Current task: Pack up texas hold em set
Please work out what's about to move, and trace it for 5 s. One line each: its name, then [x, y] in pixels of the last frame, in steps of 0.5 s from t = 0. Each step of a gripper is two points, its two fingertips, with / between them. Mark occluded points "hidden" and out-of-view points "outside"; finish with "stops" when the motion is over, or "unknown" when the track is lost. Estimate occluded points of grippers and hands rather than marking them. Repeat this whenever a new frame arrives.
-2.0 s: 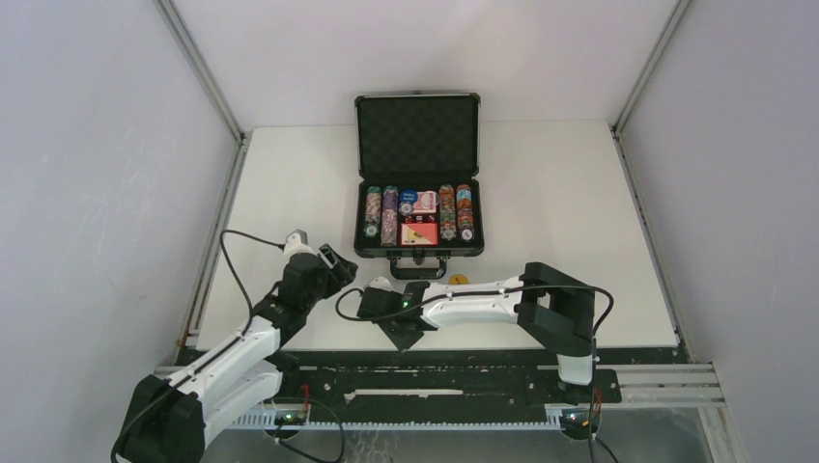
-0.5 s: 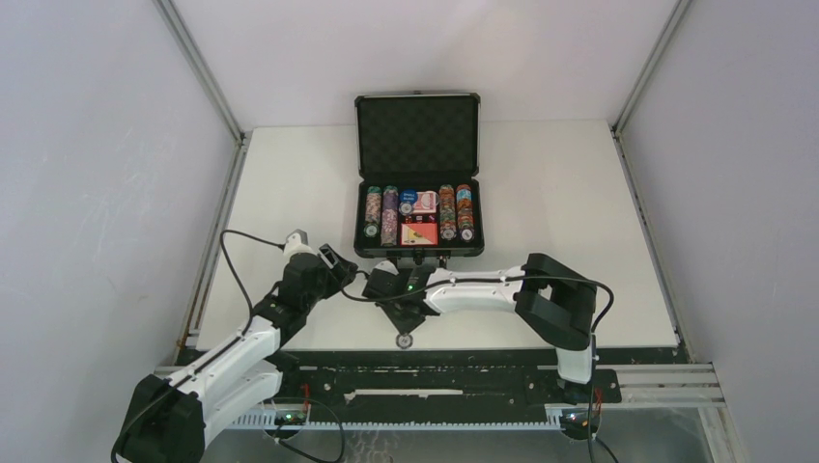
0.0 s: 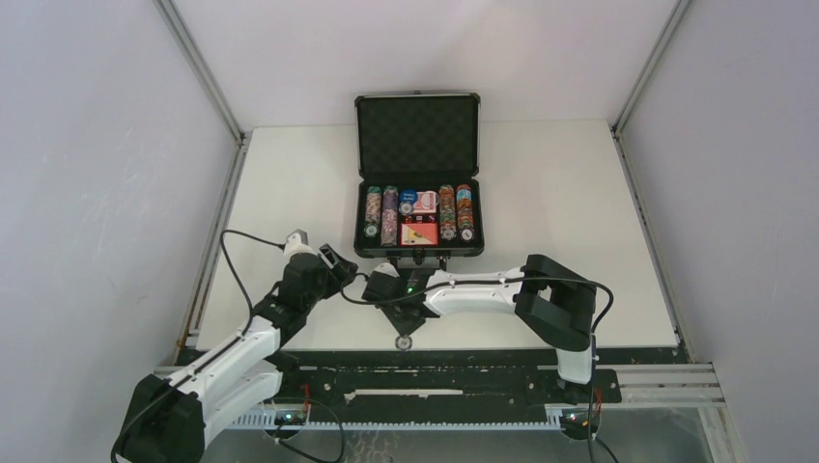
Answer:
robot's left gripper: [336, 276]/[354, 265] [336, 276]/[354, 265] [336, 276]/[354, 265] [336, 277]/[354, 266] [336, 277]/[354, 266] [336, 277]/[354, 266] [336, 277]/[354, 266] [336, 277]/[354, 266] [337, 277]/[355, 266] [360, 276]/[376, 269] [389, 287]/[402, 282]
robot's right gripper: [407, 330]/[407, 330] [395, 334]/[412, 317] [397, 357]/[413, 335] [397, 355]/[412, 334] [398, 350]/[411, 333] [399, 348]/[409, 334] [400, 346]/[409, 335] [401, 343]/[409, 332] [404, 331]/[413, 320] [409, 313]/[419, 303] [420, 303]/[430, 294]

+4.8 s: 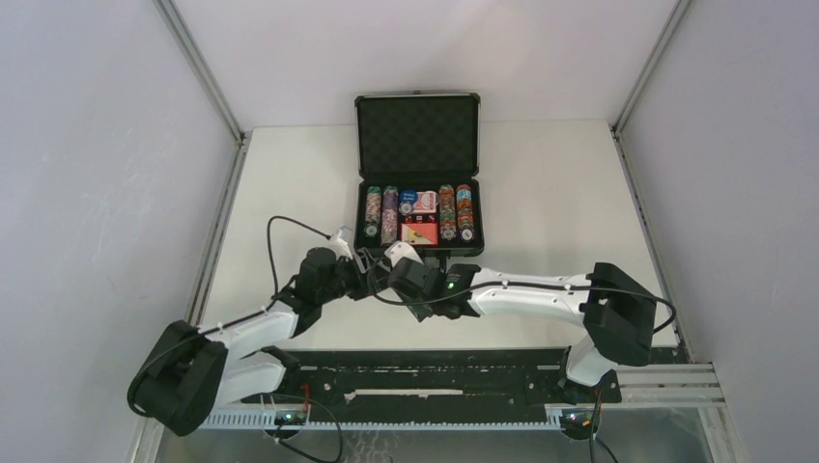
robot's left gripper: [384, 283]/[398, 278] [405, 291]/[414, 286] [415, 290]/[423, 286] [421, 296]/[427, 292] [426, 297]/[431, 293] [429, 297]/[433, 294] [433, 297]/[434, 296] [436, 295]/[437, 294] [423, 295]/[434, 294] [416, 298]/[430, 297] [415, 298]/[430, 298]
robot's right gripper: [417, 305]/[428, 295] [424, 304]/[435, 295] [424, 304]/[434, 295] [424, 303]/[435, 294] [426, 304]/[437, 294] [427, 305]/[438, 295] [429, 305]/[439, 296] [433, 300]/[441, 293] [473, 269]/[497, 265] [463, 272]/[488, 267] [465, 268]/[480, 265]

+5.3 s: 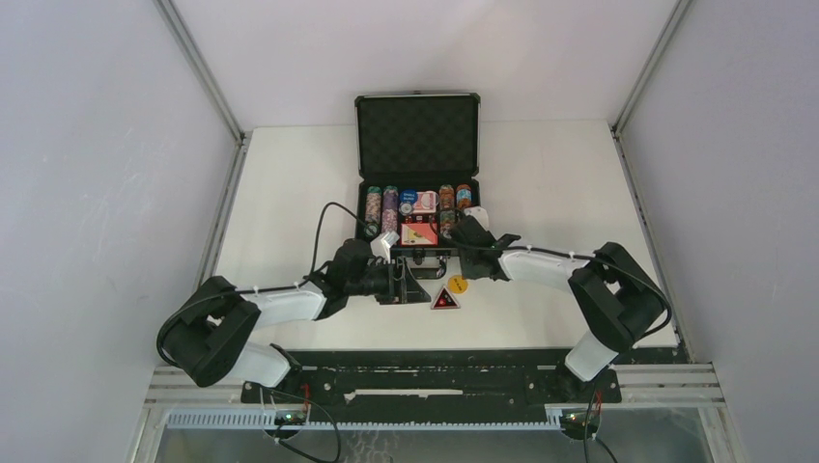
white and gray poker chip: hidden hidden hidden [472, 293] [463, 300] [448, 319] [436, 337] [430, 343] [430, 343] hidden hidden
robot's right gripper: [468, 270]/[478, 269] [469, 296]/[479, 294] [455, 321]/[464, 318] [478, 292]/[489, 291] [468, 296]/[470, 296] [452, 323]/[454, 322] [442, 338]/[443, 338] [436, 344]/[438, 343] [428, 338]/[445, 330] [423, 351]/[446, 331] [424, 349]/[444, 333]

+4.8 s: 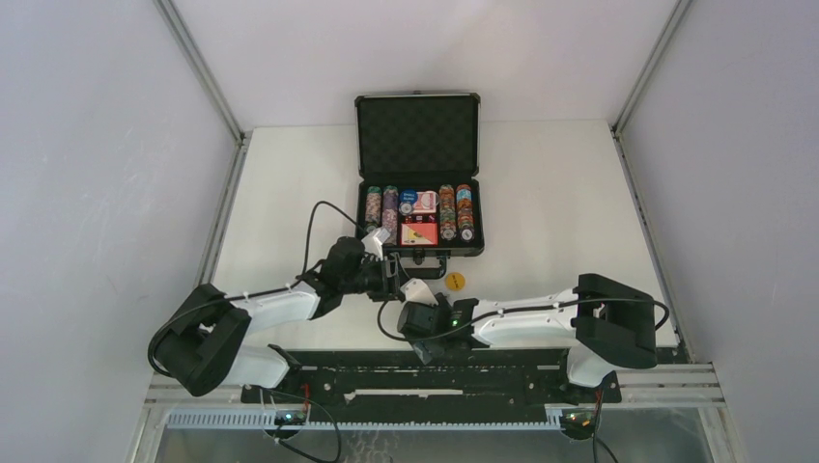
robot's left gripper: [407, 294]/[422, 293] [405, 296]/[421, 294] [404, 298]/[419, 296] [404, 298]/[419, 296] [405, 296]/[420, 294] [408, 288]/[422, 285] [409, 286]/[422, 283] [405, 283]/[419, 280] stops
robot's right gripper: [423, 350]/[445, 332] [424, 350]/[443, 334] [427, 349]/[440, 339] [428, 349]/[439, 339] [430, 345]/[440, 337] [428, 338]/[445, 324] [443, 324]/[443, 324] [430, 337]/[430, 337] [427, 343]/[427, 343] [428, 344]/[428, 344] [417, 336]/[436, 321]

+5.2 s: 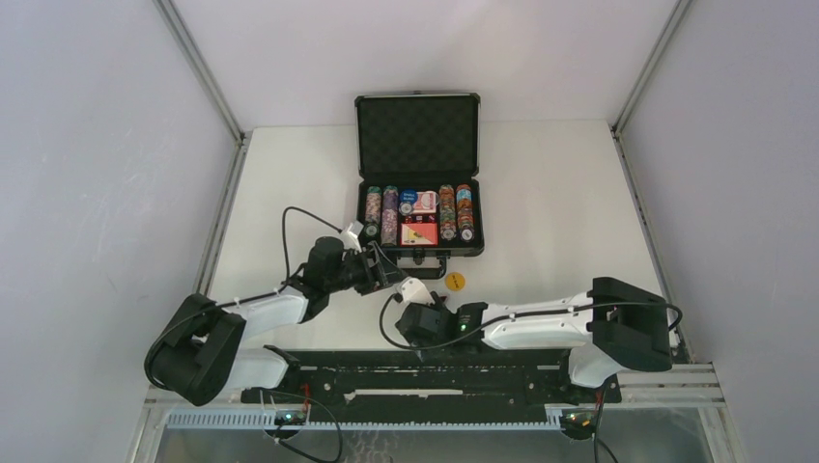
robot's right gripper: [418, 343]/[436, 326] [419, 352]/[435, 335] [420, 350]/[434, 335] [419, 349]/[432, 334] [419, 351]/[432, 335] [420, 351]/[433, 336] [422, 349]/[433, 336] [423, 348]/[433, 337] [426, 344]/[436, 334] [433, 338]/[443, 328] [435, 328]/[445, 318]

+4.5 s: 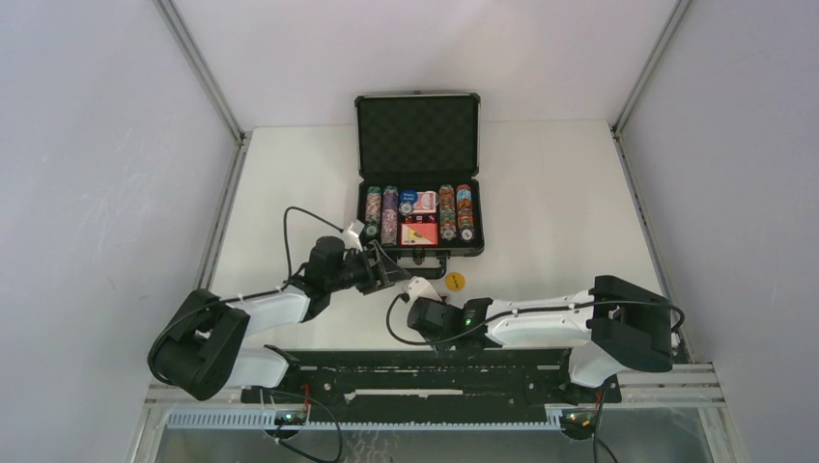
robot's left gripper: [395, 281]/[409, 274] [397, 281]/[411, 274] [407, 285]/[419, 278] [415, 296]/[426, 288] [426, 299]/[434, 291] [434, 303]/[442, 295] [438, 305]/[446, 297] [443, 308]/[451, 300] [446, 310]/[453, 303] stops
robot's right gripper: [433, 337]/[443, 327] [436, 328]/[446, 318] [440, 318]/[450, 308] stops

